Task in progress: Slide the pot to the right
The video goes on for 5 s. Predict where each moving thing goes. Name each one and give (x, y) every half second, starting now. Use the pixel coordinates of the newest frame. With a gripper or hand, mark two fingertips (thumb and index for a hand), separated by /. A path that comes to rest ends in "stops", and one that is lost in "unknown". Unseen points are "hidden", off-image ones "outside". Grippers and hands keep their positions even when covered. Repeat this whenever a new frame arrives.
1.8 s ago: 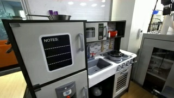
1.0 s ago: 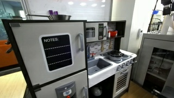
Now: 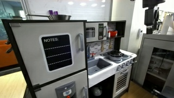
gripper: (152, 30)/(149, 34) (130, 44)/(125, 48) (117, 51)/(110, 53) (114, 55)/(108, 57) (111, 58)/(106, 61) (112, 59)/(106, 62) (110, 59)/(105, 62) (110, 58)/(105, 61) (112, 60)/(107, 63) (111, 60)/(106, 63) (112, 56)/(108, 59)

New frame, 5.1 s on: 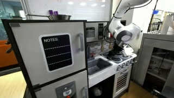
toy microwave door: (97, 32) (97, 32) (97, 32) (97, 32) (97, 32) (97, 32) (99, 33) (100, 33) stops
gripper: (113, 56)/(108, 59) (115, 55)/(110, 58) (115, 55)/(110, 58) (115, 55)/(110, 57) (115, 54)/(110, 57) (119, 57)/(114, 60) (129, 61)/(123, 64) (131, 58)/(126, 61) stops

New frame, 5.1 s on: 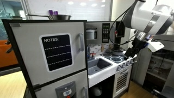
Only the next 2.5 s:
human hand: outside outside (111, 42)/(107, 37) (112, 45)/(110, 42) outside outside

